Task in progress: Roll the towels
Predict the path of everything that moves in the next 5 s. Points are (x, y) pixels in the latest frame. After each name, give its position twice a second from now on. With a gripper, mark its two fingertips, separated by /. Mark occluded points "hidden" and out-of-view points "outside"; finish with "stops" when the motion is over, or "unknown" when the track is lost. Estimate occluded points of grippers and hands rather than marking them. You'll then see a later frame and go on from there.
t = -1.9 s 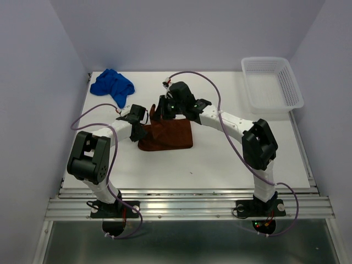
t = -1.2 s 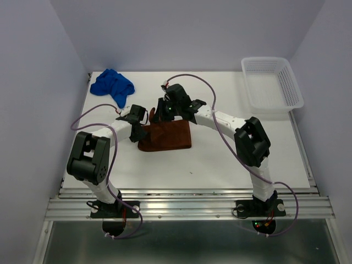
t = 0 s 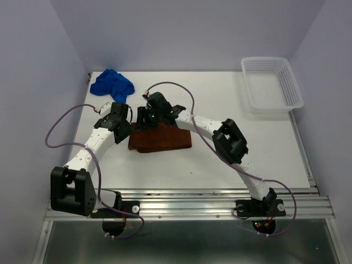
brown towel: (161, 136) (161, 136) (161, 136) (162, 135) (168, 130) (169, 131) (168, 134) (168, 134) (168, 134) (168, 135) (169, 138)
robot's left gripper: (121, 138)/(129, 132) (124, 143)/(133, 136) (124, 150)/(135, 141) (132, 149)/(134, 147) (135, 132)/(136, 131) (158, 111)/(159, 111) (153, 112)/(161, 110) (139, 130)/(154, 122) (147, 157)/(156, 152) (153, 155)/(153, 155) (148, 157)/(156, 151)
robot's right gripper: (134, 130)/(142, 129) (144, 129)/(153, 127) (161, 131)/(173, 128) (170, 126)/(182, 123) (179, 127)/(181, 126) (175, 148)/(177, 148) (167, 146)/(175, 141) (172, 159)/(177, 145) (173, 162)/(176, 151) (173, 165)/(175, 156) (174, 162)/(175, 161)

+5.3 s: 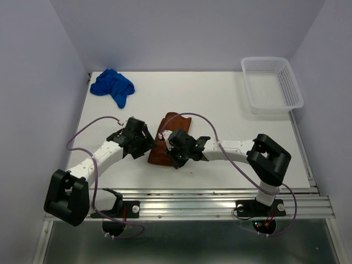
brown towel: (169, 140) (172, 136) (173, 133) (174, 133) (174, 129) (175, 129) (175, 129) (174, 128) (174, 129) (177, 132) (175, 136)
robot's left gripper: (144, 153)/(156, 146) (145, 154)/(158, 146) (147, 157)/(161, 150) (150, 152)/(162, 146) (153, 147)/(161, 143) (154, 146)/(161, 142) (154, 146)/(161, 142) (154, 146)/(162, 143) (151, 147)/(164, 141) (157, 145)/(166, 140) (161, 144)/(161, 144)
robot's right gripper: (173, 164)/(174, 163) (174, 159)/(175, 159) (175, 155)/(176, 155) (174, 155)/(175, 155) (174, 151)/(178, 151) (172, 147)/(178, 140) (177, 150)/(180, 144) (178, 146)/(178, 146) (175, 149)/(175, 149) (173, 153)/(173, 153) (175, 149)/(180, 147)

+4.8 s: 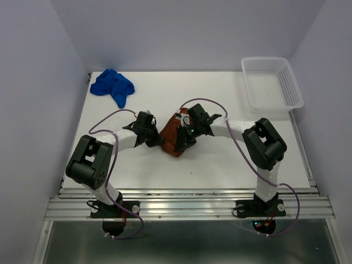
brown towel: (178, 133) (171, 140) (168, 144) (167, 143) (166, 140) (169, 138) (169, 141) (174, 140) stops
robot's left gripper: (163, 142)/(163, 142) (154, 150)/(154, 150) (150, 157)/(150, 157) (149, 159)/(153, 156) (142, 154)/(154, 145) (143, 156)/(158, 145) (148, 153)/(161, 142) (160, 150)/(160, 150) (159, 150)/(160, 150) (157, 155)/(158, 154) (154, 155)/(164, 147)
robot's right gripper: (174, 152)/(176, 151) (164, 156)/(170, 147) (160, 172)/(165, 158) (166, 164)/(166, 163) (167, 160)/(168, 159) (170, 155)/(171, 155) (170, 159)/(171, 159) (169, 159)/(171, 160) (170, 159)/(180, 151) (165, 168)/(173, 155) (172, 162)/(173, 161)

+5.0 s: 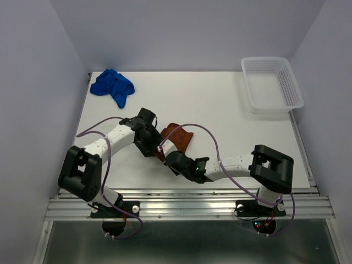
robot's left gripper: (154, 155)/(164, 147) (152, 155)/(166, 143) (158, 153)/(171, 142) (165, 150)/(166, 149) (164, 154)/(165, 153) (162, 156)/(164, 155) (156, 153)/(169, 141) (152, 157)/(166, 145) (157, 153)/(170, 142) (167, 146)/(168, 145) (166, 149)/(169, 147)
robot's right gripper: (172, 162)/(173, 161) (175, 153)/(176, 153) (173, 160)/(174, 160) (172, 157)/(181, 156) (164, 166)/(174, 151) (168, 171)/(176, 158) (173, 164)/(174, 163) (173, 156)/(174, 156) (173, 156)/(174, 156) (174, 153)/(182, 151) (170, 162)/(179, 151)

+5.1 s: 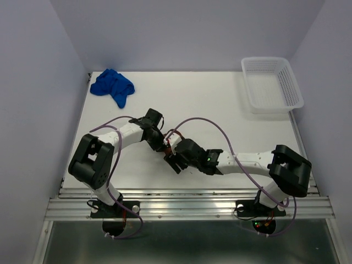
brown towel: (176, 146) (174, 147) (170, 152) (172, 148) (170, 152) (173, 150) (172, 152) (171, 152) (171, 152) (175, 142) (205, 99)
robot's left gripper: (166, 150)/(169, 148) (164, 151)/(169, 147) (156, 151)/(170, 139) (153, 155)/(168, 144) (157, 154)/(168, 145) (162, 149)/(167, 146) (163, 151)/(167, 148) (164, 153)/(169, 150) (160, 155)/(171, 146) (141, 148)/(151, 136) (132, 146)/(143, 135)
robot's right gripper: (170, 163)/(179, 152) (177, 155)/(177, 155) (176, 161)/(176, 161) (177, 155)/(177, 155) (177, 155)/(178, 155) (177, 148)/(186, 148) (165, 159)/(175, 147) (166, 164)/(174, 151) (170, 158)/(174, 151) (180, 147)/(185, 141) (202, 103)/(209, 102)

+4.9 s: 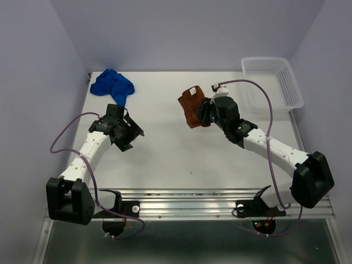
brown towel: (195, 107) (242, 69) (266, 59) (266, 69) (263, 82) stops
blue towel: (112, 86) (112, 86) (112, 86) (112, 86) (112, 86) (112, 86) (112, 86) (112, 86) (113, 86) (120, 87) (148, 89)
robot's left gripper: (132, 146)/(143, 135) (130, 145)/(142, 134) (120, 140)/(130, 129) (118, 137)/(128, 125) (116, 136)/(126, 125) (116, 136)/(126, 124) (117, 135)/(127, 123) (115, 128)/(127, 115) (111, 109)/(122, 98) (126, 100)/(126, 100) (165, 71)/(165, 71)
robot's right gripper: (197, 109)/(204, 109) (248, 67)/(256, 64) (269, 67)/(274, 62) (271, 70)/(275, 65) (265, 84)/(268, 78) (264, 88)/(272, 74) (266, 80)/(277, 64) (258, 63)/(275, 59) (211, 71)/(226, 70) (231, 78)/(247, 82) (231, 101)/(247, 107)

